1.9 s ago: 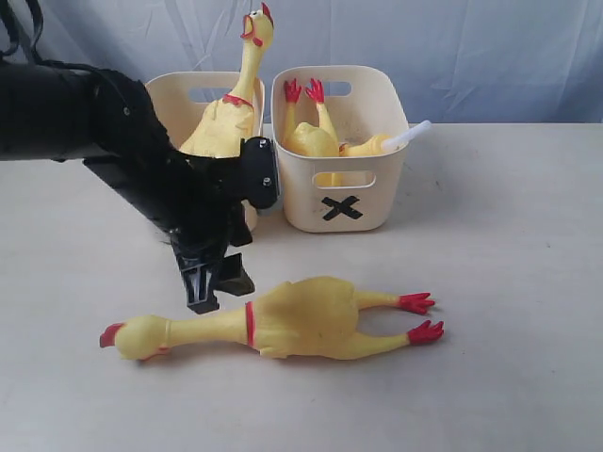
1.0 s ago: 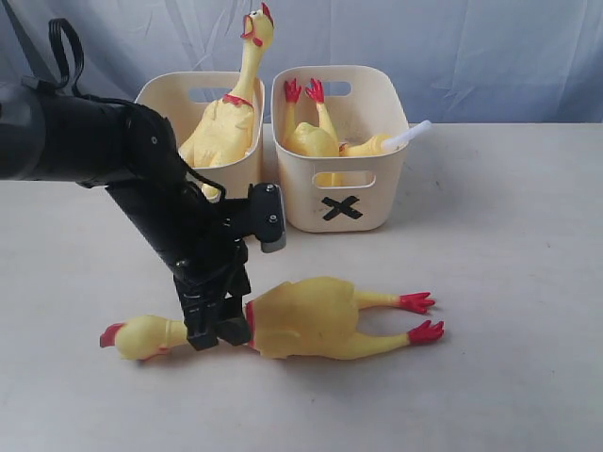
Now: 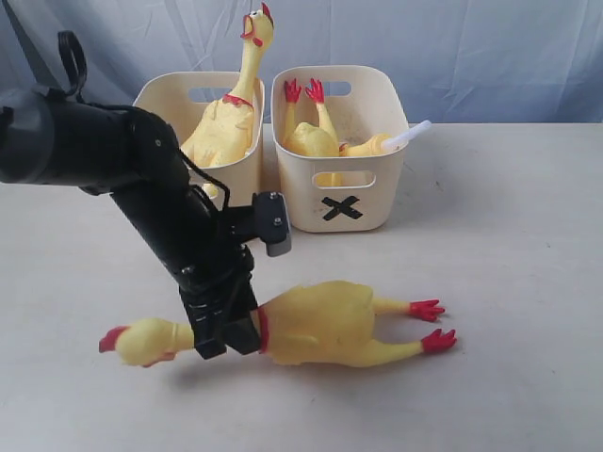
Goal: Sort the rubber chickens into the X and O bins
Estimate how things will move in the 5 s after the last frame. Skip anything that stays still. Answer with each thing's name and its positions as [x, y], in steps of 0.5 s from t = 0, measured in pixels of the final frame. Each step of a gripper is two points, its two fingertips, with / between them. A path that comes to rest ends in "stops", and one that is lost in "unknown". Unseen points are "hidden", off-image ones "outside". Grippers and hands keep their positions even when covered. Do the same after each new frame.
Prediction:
large yellow rubber chicken: [294, 329] [293, 304] [309, 298] [328, 243] [322, 173] [285, 94] [249, 15] [214, 11] [197, 31] [191, 55] [189, 77]
robot's left gripper: [252, 319]/[253, 353] [264, 268]/[266, 304] [271, 276]/[273, 308] [284, 202]/[292, 233] [306, 165]/[315, 195] [286, 47]/[306, 76] [206, 23]/[231, 43] [183, 2]/[213, 9] [174, 48]/[202, 49] [171, 79]/[198, 81] [165, 105]/[191, 107]

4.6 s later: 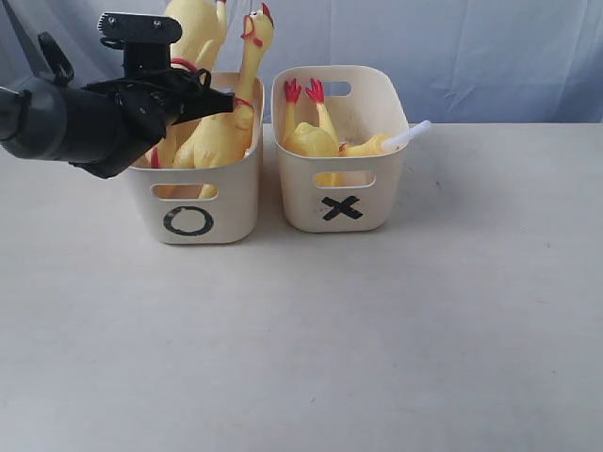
large yellow rubber chicken: [190, 60] [189, 81] [187, 91] [187, 93] [195, 94] [189, 98] stops
robot's left gripper: [170, 81]/[197, 83] [166, 109]/[192, 111] [180, 135]/[203, 137] [178, 138]/[209, 142] [176, 122]/[218, 130] [169, 100]/[212, 110] [154, 55]/[202, 65] [181, 31]/[182, 31] [134, 55]/[134, 55] [79, 78]/[80, 78] [18, 43]/[18, 43]

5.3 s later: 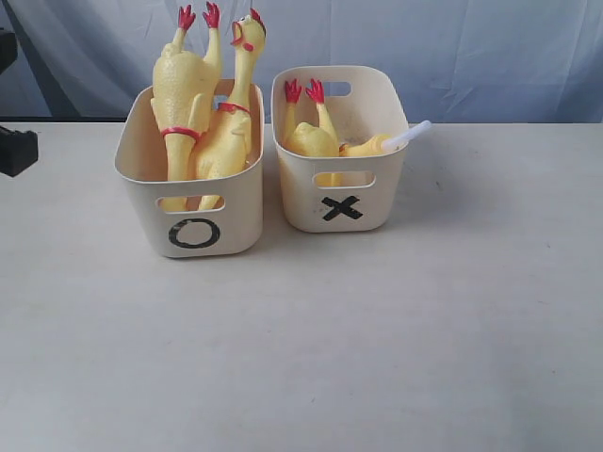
robot's left gripper: [6, 34]/[6, 34] outside outside outside outside outside outside outside outside stops

